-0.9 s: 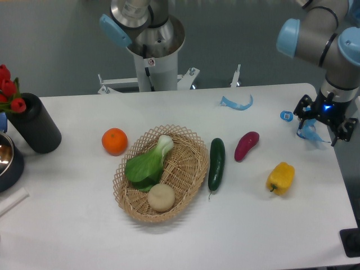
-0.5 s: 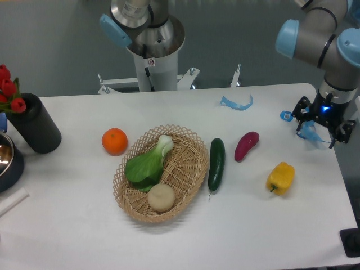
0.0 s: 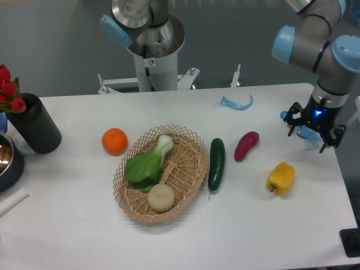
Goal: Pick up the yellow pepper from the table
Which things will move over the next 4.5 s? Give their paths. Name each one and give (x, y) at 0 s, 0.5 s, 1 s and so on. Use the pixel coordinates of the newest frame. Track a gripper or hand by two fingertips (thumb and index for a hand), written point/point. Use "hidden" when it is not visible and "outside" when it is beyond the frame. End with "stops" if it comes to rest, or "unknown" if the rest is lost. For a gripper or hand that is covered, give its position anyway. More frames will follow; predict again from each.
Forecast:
yellow bell pepper: (281, 178) (281, 178) (281, 178) (281, 178) (281, 178) (282, 177) (286, 174) (290, 171) (308, 162) (318, 152)
wicker basket: (161, 173) (161, 173) (161, 173) (161, 173) (167, 175) (175, 177) (179, 173) (183, 170) stops
green bok choy: (148, 165) (148, 165) (148, 165) (148, 165) (151, 170) (158, 176) (163, 177) (169, 177) stops
round beige bun: (161, 197) (161, 197) (161, 197) (161, 197) (172, 199) (188, 197) (196, 188) (203, 180) stops
dark green cucumber: (217, 164) (217, 164) (217, 164) (217, 164) (217, 164) (219, 164) (223, 163) (226, 162) stops
human hand: outside outside outside outside (161, 231)/(155, 217) (177, 231)/(174, 223) outside outside outside outside
gripper: (320, 150)/(291, 135) (308, 159)/(281, 143) (302, 169)/(275, 155) (300, 176)/(273, 162) (291, 179)/(273, 169) (295, 176)/(269, 162) (291, 175)/(274, 166) (296, 170)/(283, 164) (317, 156)/(303, 151) (328, 146)/(313, 140)

